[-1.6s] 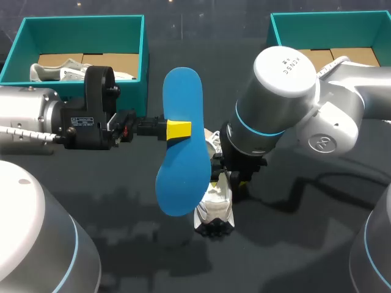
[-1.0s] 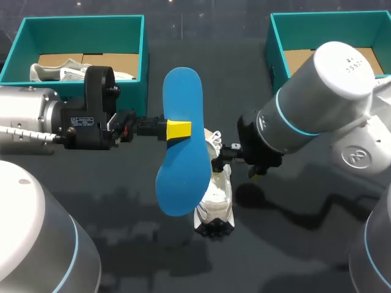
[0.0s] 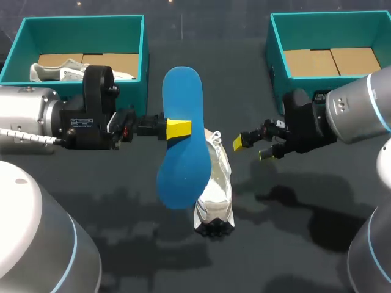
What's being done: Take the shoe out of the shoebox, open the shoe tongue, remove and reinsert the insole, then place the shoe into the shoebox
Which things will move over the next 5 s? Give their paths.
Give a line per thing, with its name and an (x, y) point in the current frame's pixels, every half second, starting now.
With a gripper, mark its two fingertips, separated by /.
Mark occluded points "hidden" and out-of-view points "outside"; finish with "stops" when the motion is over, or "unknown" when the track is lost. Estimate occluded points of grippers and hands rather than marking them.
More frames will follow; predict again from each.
blue and black insole: (183, 139) (186, 132) (189, 125) (191, 120) (197, 121) (202, 121) (209, 120) (215, 118) stops
robot's left gripper: (190, 127)/(190, 128) (186, 115)/(186, 117) (192, 116)/(192, 118) (199, 126)/(199, 128) (202, 130)/(202, 132) (211, 130)/(211, 131) (217, 130)/(217, 132) (224, 128)/(224, 130) (227, 128)/(227, 129) stops
robot's right gripper: (234, 148)/(258, 156) (241, 126)/(258, 140) (247, 119)/(262, 137) (253, 112)/(266, 131) (250, 104)/(258, 127) (241, 103)/(248, 125) (230, 99)/(237, 123) (217, 105)/(222, 125) (214, 110)/(217, 120) (214, 113)/(215, 118) (214, 115)/(214, 116)

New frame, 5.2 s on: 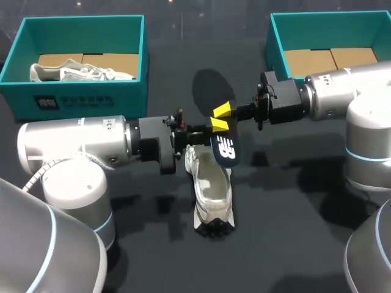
blue and black insole: (217, 118) (216, 127) (214, 129) (210, 136) stops
robot's left gripper: (227, 129)/(226, 133) (200, 105)/(194, 130) (189, 100)/(182, 128) (191, 78)/(172, 105) (203, 59)/(176, 84) (222, 52)/(187, 71) (226, 59)/(189, 69) (231, 69)/(192, 72) (230, 75)/(192, 77) (207, 78)/(169, 87) (187, 76)/(154, 95)
robot's right gripper: (213, 115)/(214, 116) (212, 124)/(212, 125) (209, 125)/(209, 127) (205, 133)/(205, 134) stops

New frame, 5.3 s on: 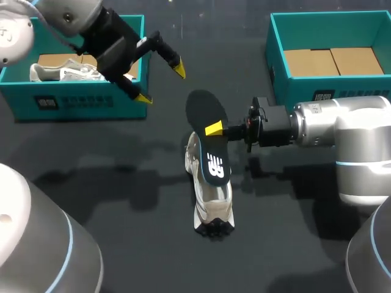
blue and black insole: (210, 137) (210, 137) (208, 134) (206, 133) (200, 132) (198, 132) (196, 133) (194, 134) (183, 144) (172, 151) (175, 161)
robot's left gripper: (182, 78)/(153, 100) (173, 86)/(149, 110) (179, 106)/(162, 131) (181, 105)/(170, 134) (194, 110)/(189, 130) (199, 114)/(196, 127) (203, 121)/(202, 125) (200, 121)/(199, 123) (185, 126)/(185, 127) (179, 137)/(179, 139) (184, 147)/(184, 149)
robot's right gripper: (205, 133)/(205, 134) (205, 133)/(205, 134) (202, 130)/(202, 132) (201, 129)/(201, 131) (195, 128)/(194, 130) (193, 129)/(192, 130) (192, 128)/(191, 129) (204, 124)/(201, 136) (225, 119)/(221, 143) (245, 135)/(243, 150) (250, 145)/(249, 154)

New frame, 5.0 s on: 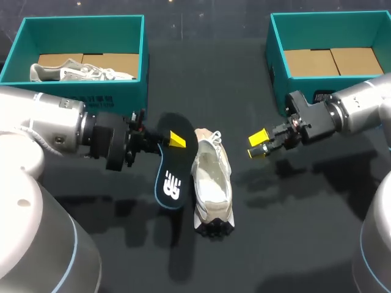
blue and black insole: (175, 161) (175, 174) (186, 183) (196, 193) (203, 195) (210, 195) (214, 192) stops
robot's left gripper: (184, 147)/(184, 149) (184, 159)/(183, 160) (191, 179)/(191, 181) (200, 187)/(199, 189) (210, 190)/(209, 192) (216, 194)/(215, 197) (221, 190)/(220, 192) (222, 190)/(221, 192) (222, 189)/(222, 191) (224, 191)/(224, 194) (223, 192)/(223, 194)
robot's right gripper: (250, 145)/(249, 154) (256, 155)/(258, 162) (265, 181)/(267, 174) (261, 189)/(263, 176) (258, 195)/(253, 173) (250, 208)/(242, 177) (249, 209)/(242, 177) (244, 209)/(238, 177) (241, 208)/(236, 177) (240, 208)/(239, 178) (240, 209)/(239, 180)

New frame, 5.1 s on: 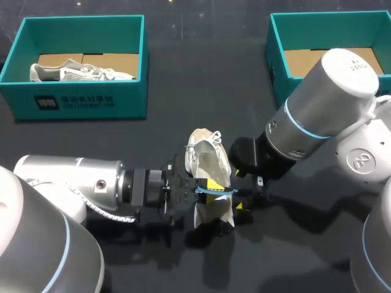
blue and black insole: (216, 191) (216, 190) (218, 187) (216, 185) (215, 183) (216, 183) (215, 181) (216, 183) (214, 184) (214, 180) (214, 175)
robot's left gripper: (223, 192)/(223, 194) (224, 192)/(224, 194) (226, 191)/(226, 193) (223, 188)/(223, 190) (223, 186)/(223, 188) (221, 185)/(222, 187) (220, 185)/(220, 187) (224, 180)/(224, 187) (227, 177)/(227, 189) (224, 184)/(224, 186) (222, 181)/(222, 183)

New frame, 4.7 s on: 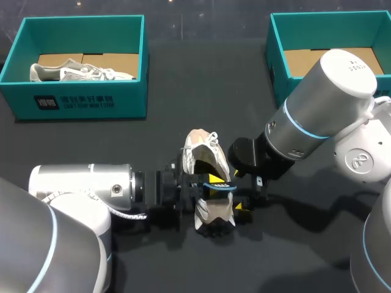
robot's left gripper: (223, 184)/(223, 186) (225, 181)/(225, 184) (223, 175)/(223, 192) (219, 187)/(219, 189) (220, 181)/(220, 183) (222, 180)/(222, 188) (219, 186)/(219, 188) (224, 184)/(224, 188) (219, 189)/(218, 191) (223, 186)/(222, 188) (222, 179)/(220, 189)

